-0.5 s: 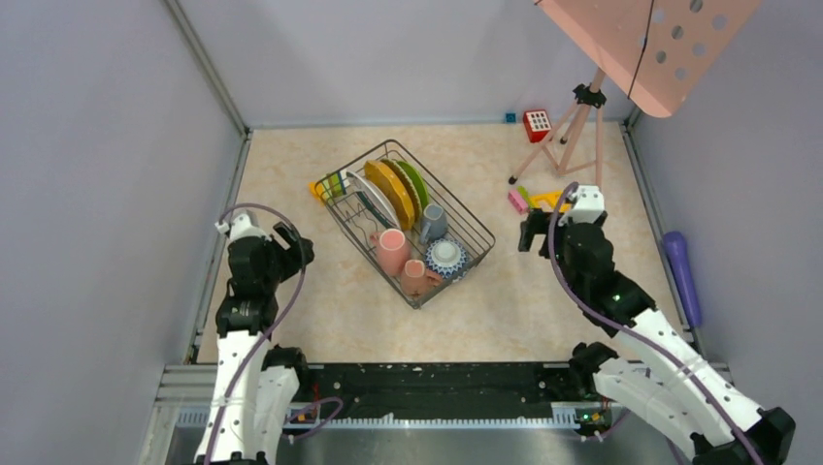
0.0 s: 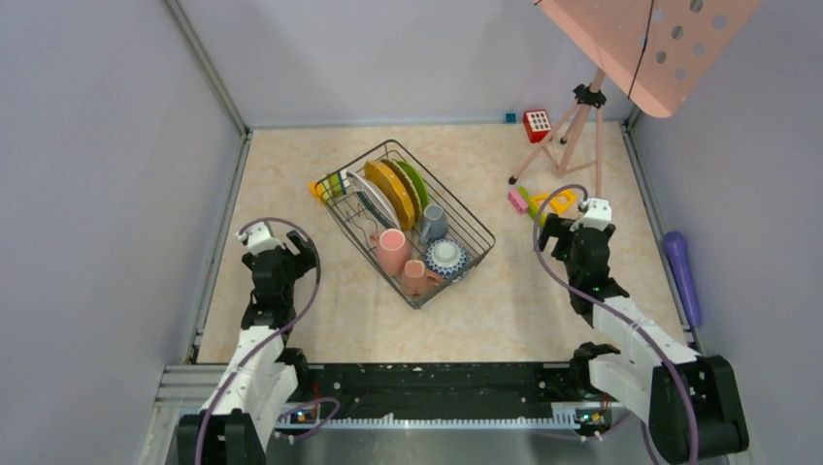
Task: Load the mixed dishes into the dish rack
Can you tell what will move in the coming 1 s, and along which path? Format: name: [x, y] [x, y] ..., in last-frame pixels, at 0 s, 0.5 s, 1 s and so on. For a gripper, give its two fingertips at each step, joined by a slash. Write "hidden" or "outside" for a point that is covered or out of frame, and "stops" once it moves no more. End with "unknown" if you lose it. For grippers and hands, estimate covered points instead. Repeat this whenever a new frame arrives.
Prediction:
robot's left gripper: [280, 257]/[308, 243] [273, 241]/[303, 231] [278, 222]/[312, 216]

